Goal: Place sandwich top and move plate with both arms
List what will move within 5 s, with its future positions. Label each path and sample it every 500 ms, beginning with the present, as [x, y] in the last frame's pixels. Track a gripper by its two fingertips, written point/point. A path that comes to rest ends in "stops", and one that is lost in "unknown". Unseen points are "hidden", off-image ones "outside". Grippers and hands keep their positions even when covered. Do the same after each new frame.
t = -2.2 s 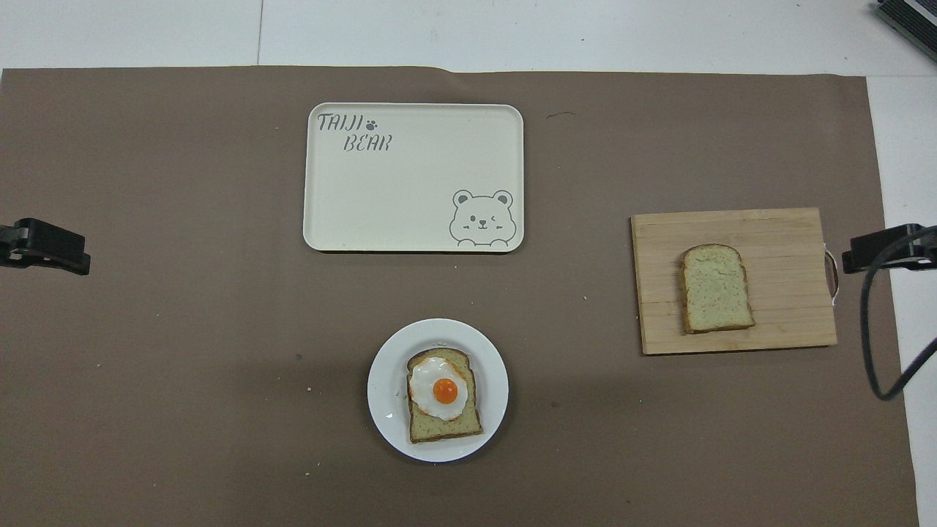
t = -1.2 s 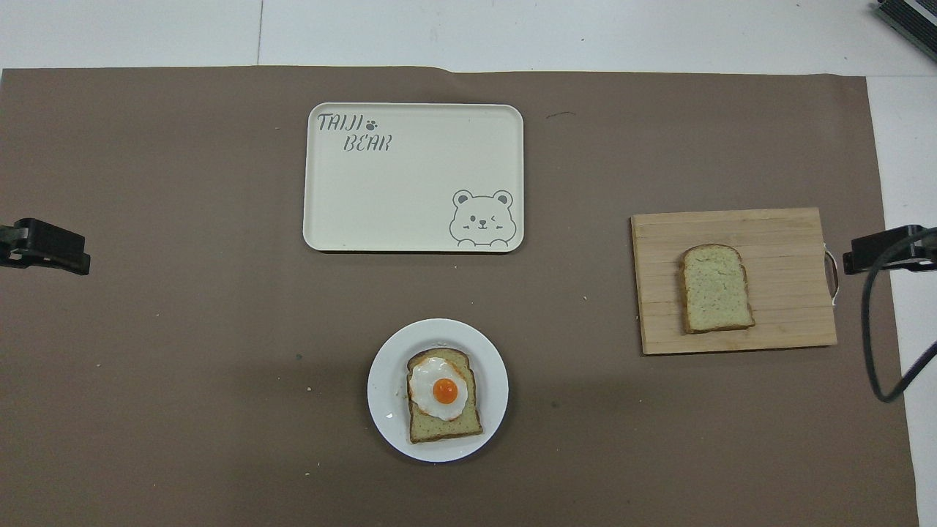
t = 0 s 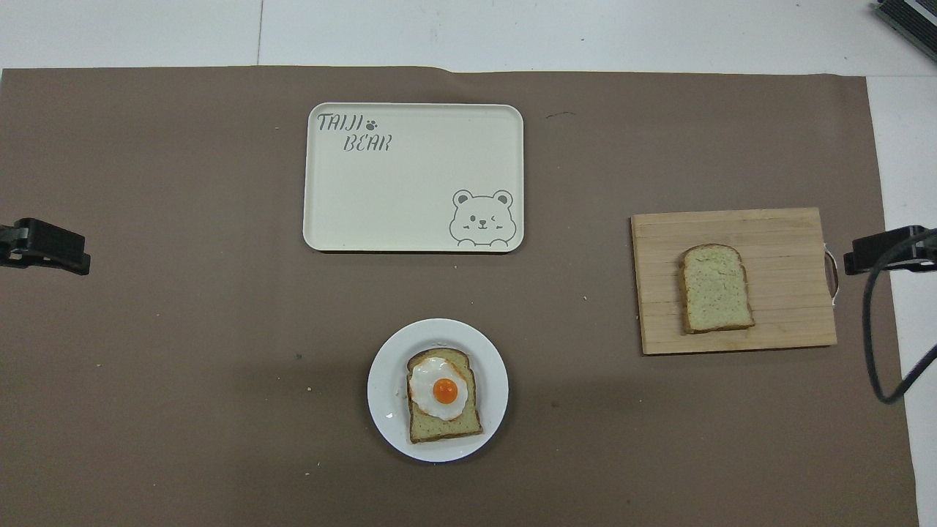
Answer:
robot's right gripper: outside/[853, 264] outside/[853, 264] outside/[852, 264] outside/[852, 265] outside/[852, 265] outside/[858, 265] [883, 251]/[812, 259] [822, 232]/[766, 244] [775, 231]/[729, 248] [763, 242]/[723, 261] [764, 256]/[723, 270]

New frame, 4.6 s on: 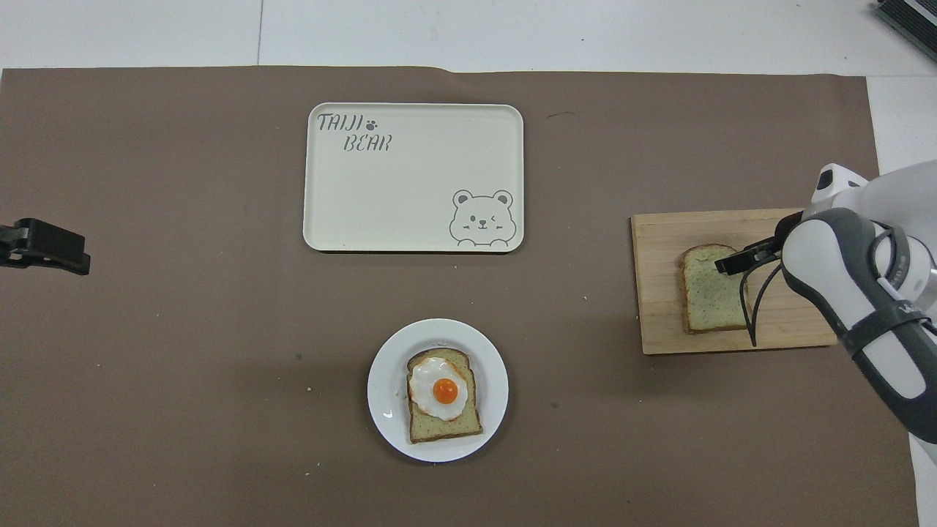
plain bread slice: [717, 288] [717, 288] [717, 288] [717, 288] [716, 288] [716, 288] [713, 288] [712, 289] [697, 301] [666, 316] [608, 334]
robot's right gripper: [760, 247]/[720, 265] [763, 258]/[722, 270] [756, 260]/[717, 270] [735, 264]/[718, 268] [730, 264]/[725, 265] [729, 264]/[726, 265] [729, 265]/[726, 265] [735, 264]/[732, 265] [725, 273]/[722, 274] [684, 288]/[681, 289] [630, 305]/[627, 305]

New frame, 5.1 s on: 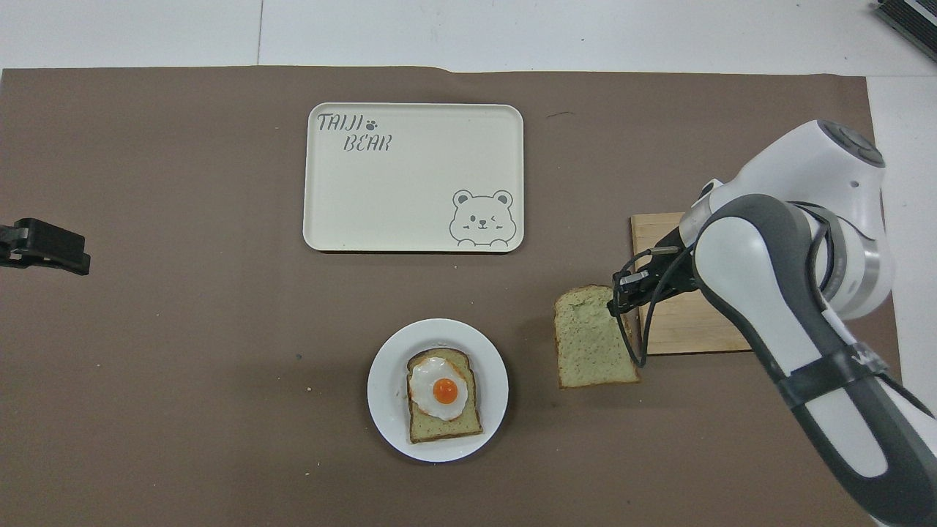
plain bread slice: [594, 338] [535, 351] [484, 372] [446, 399] [437, 410] [435, 401] stops
robot's left gripper: [79, 265]/outside [79, 265]/outside [79, 265]/outside [79, 265]/outside [79, 265]/outside [79, 265]/outside [79, 265]/outside [79, 265]/outside [79, 265]/outside [84, 267]/outside [173, 295]/[101, 298]
robot's right gripper: [618, 309]/[614, 309] [563, 322]/[559, 322] [509, 345]/[505, 345] [465, 372]/[460, 373] [457, 388]/[453, 388] [460, 373]/[456, 373] [469, 370]/[447, 372] [499, 353]/[447, 361] [558, 309]/[505, 319] [639, 283]/[579, 291] [729, 274]/[663, 273]

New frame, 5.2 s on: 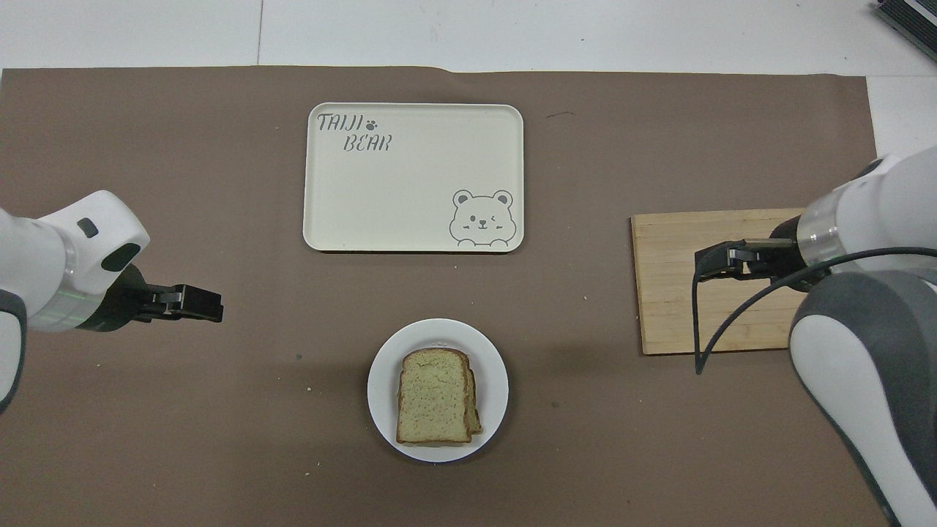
plain bread slice: [433, 397] [433, 397] [433, 397] [433, 397] [433, 397] [429, 397] [426, 397] [431, 395] [422, 380] [406, 338] [389, 281]
white round plate: [438, 389] [438, 389] [438, 389] [438, 389] [438, 389] [438, 389] [440, 389] [442, 389] [433, 375] [418, 335] [403, 281]
bread slice with fried egg: [444, 395] [444, 395] [444, 395] [444, 395] [444, 395] [444, 395] [446, 395] [447, 394] [438, 380] [423, 340] [408, 287]
robot's left gripper: [216, 312]/[150, 314] [279, 332]/[227, 328] [342, 346]/[300, 350] [365, 367]/[330, 365] [378, 385]/[346, 381] [398, 393]/[372, 391] [393, 393]/[389, 392] [392, 391]/[390, 391] [385, 382]/[384, 382] [368, 346]/[367, 346] [347, 281]/[346, 281]
robot's right gripper: [769, 278]/[700, 273] [841, 281]/[768, 268] [916, 275]/[831, 263] outside/[878, 274] outside/[873, 277] outside/[881, 279] outside/[872, 280] stops

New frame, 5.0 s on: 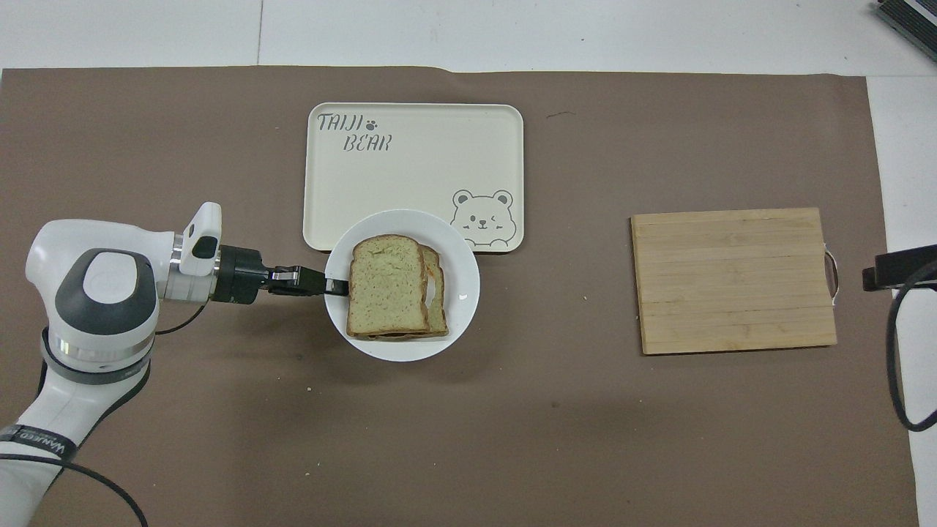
plain bread slice: [388, 285] [397, 232] [401, 201] [408, 195] stops
white round plate: [403, 285] [411, 232] [413, 201] [420, 196] stops
bread slice with fried egg: [407, 291] [416, 238] [417, 207] [424, 201] stops
robot's left gripper: [347, 286]/[346, 287] [355, 233]/[354, 233] [362, 204]/[361, 205] [372, 202]/[370, 203] [372, 192]/[367, 196] [347, 166]/[328, 181] [292, 167]/[253, 175] [229, 161]/[172, 164] [133, 179]/[55, 183] [64, 211]/outside [93, 216]/[7, 217]

